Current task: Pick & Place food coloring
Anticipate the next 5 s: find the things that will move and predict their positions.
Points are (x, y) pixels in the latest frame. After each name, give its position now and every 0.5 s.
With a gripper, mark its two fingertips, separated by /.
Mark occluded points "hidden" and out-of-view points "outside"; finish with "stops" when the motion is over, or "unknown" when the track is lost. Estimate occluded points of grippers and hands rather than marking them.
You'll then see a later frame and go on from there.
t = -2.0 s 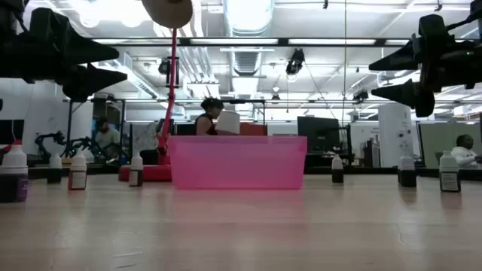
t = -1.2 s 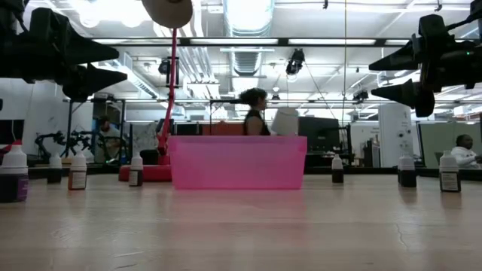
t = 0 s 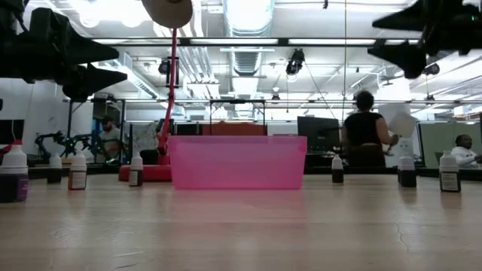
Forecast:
robot's right gripper: (370, 26)/(366, 50) outside/(350, 14) outside/(350, 7) (338, 29)/(353, 36) (331, 77)/(347, 75) (325, 110)/(341, 107) (324, 138)/(340, 134) (320, 155)/(337, 153) (323, 168)/(340, 165) (325, 170)/(339, 167) (330, 171)/(338, 170)

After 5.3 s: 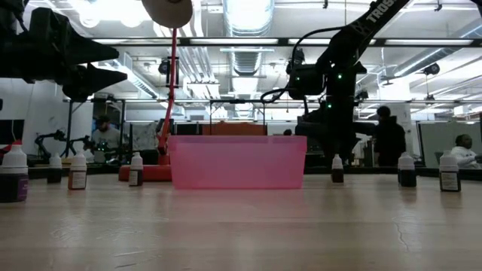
small dark food coloring bottle: hidden (329, 151) (309, 107) (280, 90) (261, 116) hidden hidden hidden hidden hidden hidden
robot's right gripper: (331, 170)/(336, 170) (326, 156)/(329, 155) (307, 103)/(309, 103) (275, 90)/(276, 91) (256, 123)/(258, 123) (256, 156)/(257, 155) (251, 161)/(251, 160) (253, 165)/(253, 164) (254, 169)/(253, 168) (254, 165)/(254, 161) (260, 113)/(262, 113)

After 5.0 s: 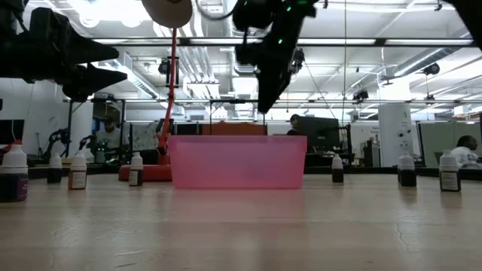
robot's right gripper: (260, 113)/(262, 113) (308, 95)/(317, 98) (360, 77)/(380, 86) (407, 70)/(443, 76) (465, 101)/outside outside outside outside outside outside outside

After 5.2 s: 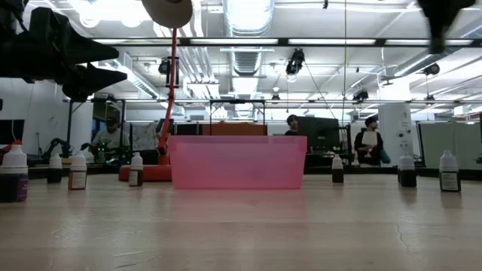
small dark food coloring bottle: (438, 40) (329, 65) (270, 103) (260, 128) (255, 137) hidden hidden hidden hidden hidden hidden
robot's right gripper: (436, 38)/(437, 42) (323, 65)/(325, 67) (265, 108)/(266, 109) (259, 133)/(261, 132) (249, 135)/(252, 135) (250, 156)/(254, 155) (253, 164)/(257, 163) (249, 167)/(254, 166) (248, 167)/(255, 165) (247, 141)/(256, 140) (257, 102)/(274, 101)

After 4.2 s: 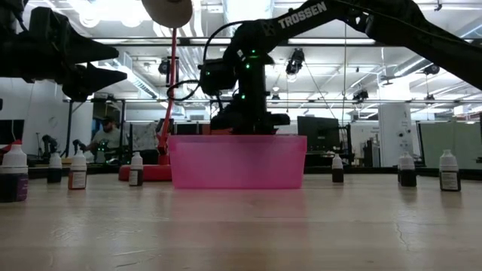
white-capped food coloring bottle: (404, 169) (404, 169) (404, 169) (404, 169) (404, 169) (404, 169) (404, 169) (404, 169) (404, 169) (402, 163) (401, 154)
robot's right gripper: (252, 164)/(260, 162) (248, 123)/(258, 123) (259, 90)/(280, 91) (300, 78)/(322, 80) (358, 106)/(381, 105) (390, 149)/(415, 144) (379, 168)/(405, 165) (385, 173)/(410, 169) (392, 174)/(408, 171) (397, 173)/(403, 172) (392, 154)/(397, 153)

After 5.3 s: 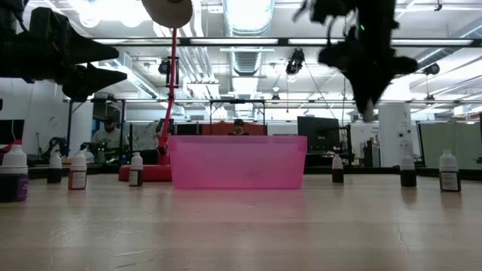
white-capped food coloring bottle: (368, 111) (302, 83) (261, 115) (255, 137) hidden hidden hidden hidden hidden hidden hidden
robot's right gripper: (362, 114)/(366, 114) (296, 85)/(300, 86) (256, 115)/(259, 116) (249, 148)/(253, 147) (251, 162)/(255, 161) (252, 167)/(258, 166) (251, 167)/(259, 166) (242, 138)/(254, 137) (267, 91)/(282, 90) (299, 76)/(323, 83) (361, 119)/(388, 117)

